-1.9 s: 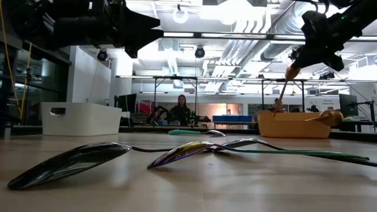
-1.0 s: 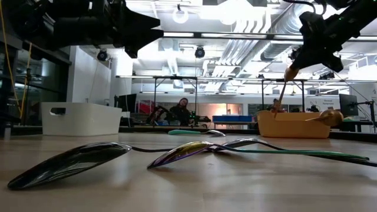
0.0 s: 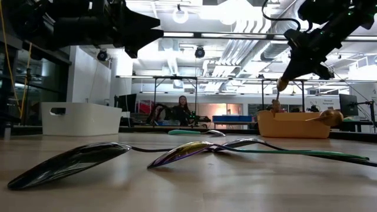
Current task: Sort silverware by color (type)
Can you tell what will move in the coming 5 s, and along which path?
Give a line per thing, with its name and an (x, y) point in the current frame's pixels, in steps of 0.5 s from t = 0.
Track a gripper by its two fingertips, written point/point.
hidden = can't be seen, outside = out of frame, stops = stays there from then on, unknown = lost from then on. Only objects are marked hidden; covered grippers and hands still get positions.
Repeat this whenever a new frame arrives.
copper spoon: (280, 92) (284, 96) (299, 120) (312, 127) (326, 135) (334, 139) (334, 139) (334, 139) (333, 139) (319, 107) (319, 77)
robot's right gripper: (282, 81)/(282, 81) (287, 85)/(288, 85) (303, 79)/(308, 80) (297, 67)/(301, 70) (309, 87)/(314, 90) (310, 111)/(315, 114) (319, 130)/(324, 130) (318, 139)/(323, 138) (325, 146)/(329, 145) (318, 104)/(318, 104) (318, 79)/(318, 79)

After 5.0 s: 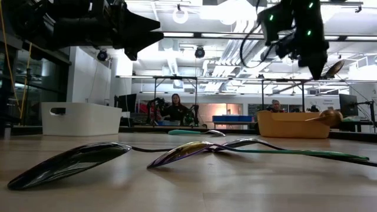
copper spoon: (319, 77) (311, 94) (305, 105) hidden hidden hidden hidden hidden hidden hidden hidden
robot's left gripper: (163, 35)/(161, 26) (164, 36)/(161, 28) (164, 37)/(161, 28) (164, 37)/(161, 28) (164, 37)/(161, 28) (163, 40)/(161, 31) (163, 42)/(161, 35) (163, 37)/(163, 31) (165, 34)/(164, 28) (165, 40)/(164, 34) (165, 41)/(164, 35)
robot's right gripper: (318, 79)/(318, 79) (303, 99)/(303, 99) (304, 109)/(304, 108) (315, 102)/(314, 100) (250, 70)/(251, 75) (232, 55)/(232, 59) (215, 59)/(216, 62) (204, 39)/(205, 42) (205, 45)/(206, 48) stops

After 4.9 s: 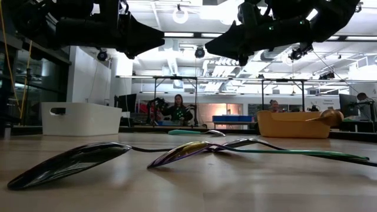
spoon with mint green handle: (196, 132) (196, 132) (196, 132) (196, 132) (196, 132) (196, 132) (196, 132) (196, 132) (195, 132) (175, 133) (168, 133)
robot's left gripper: (165, 41)/(164, 35) (165, 41)/(164, 35) (169, 58)/(173, 52) (169, 76)/(174, 75) (176, 108)/(182, 108) (174, 115)/(181, 116) (176, 117)/(184, 117) (175, 123)/(183, 123) (173, 126)/(180, 126) (162, 132)/(167, 131) (162, 119)/(167, 119)

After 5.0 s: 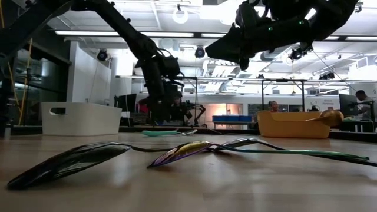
slim silver spoon: (163, 131) (163, 131) (163, 131) (162, 131) (157, 124) (161, 82) (153, 39) (138, 33) stops
robot's left gripper: (162, 119)/(167, 119) (160, 127)/(163, 128) (157, 131)/(160, 132) (156, 134)/(156, 134) (154, 128)/(154, 128) (166, 78)/(166, 78) (156, 34)/(156, 34) (140, 28)/(140, 28) stops

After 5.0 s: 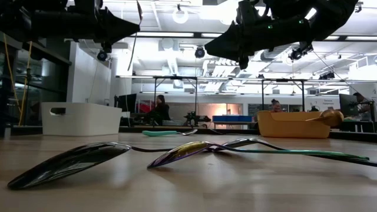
slim silver spoon: (136, 32) (137, 38) (116, 65) (93, 95) hidden hidden hidden hidden hidden hidden hidden
robot's left gripper: (140, 28)/(140, 28) (139, 36)/(139, 36) (122, 56)/(122, 56) (98, 97)/(98, 97) (88, 113)/(88, 113) (87, 113)/(89, 114) (106, 96)/(112, 96) (152, 42)/(153, 36) (154, 27)/(154, 21) (153, 33)/(153, 26) (154, 29)/(153, 21)
robot's right gripper: (205, 48)/(206, 51) (206, 53)/(207, 57) (209, 64)/(210, 67) (210, 66)/(211, 69) (211, 69)/(212, 72) (211, 69)/(212, 72) (211, 69)/(212, 72) (210, 67)/(211, 70) (206, 53)/(207, 57) (205, 49)/(206, 53) (205, 49)/(206, 54)

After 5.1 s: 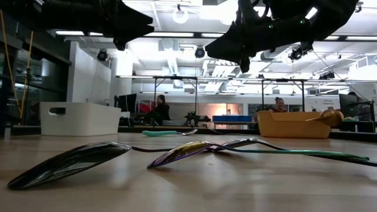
iridescent spoon: (236, 153) (236, 153) (236, 153) (236, 153) (236, 153) (236, 153) (236, 153) (252, 136) (284, 114) (222, 51) (201, 39)
robot's left gripper: (154, 28)/(153, 21) (154, 30)/(153, 24) (154, 30)/(153, 25) (153, 32)/(154, 27) (153, 34)/(153, 29) (153, 35)/(153, 30) (153, 36)/(153, 31) (153, 36)/(153, 31) (153, 36)/(153, 31) (153, 36)/(153, 31) (156, 34)/(154, 29)
robot's right gripper: (205, 49)/(206, 54) (205, 50)/(206, 54) (210, 37)/(209, 43) outside (271, 65)/(256, 77) (275, 145)/(255, 143) (290, 176)/(270, 168) (284, 169)/(282, 169) (309, 126)/(308, 126) (225, 68)/(225, 69) (199, 49)/(199, 49)

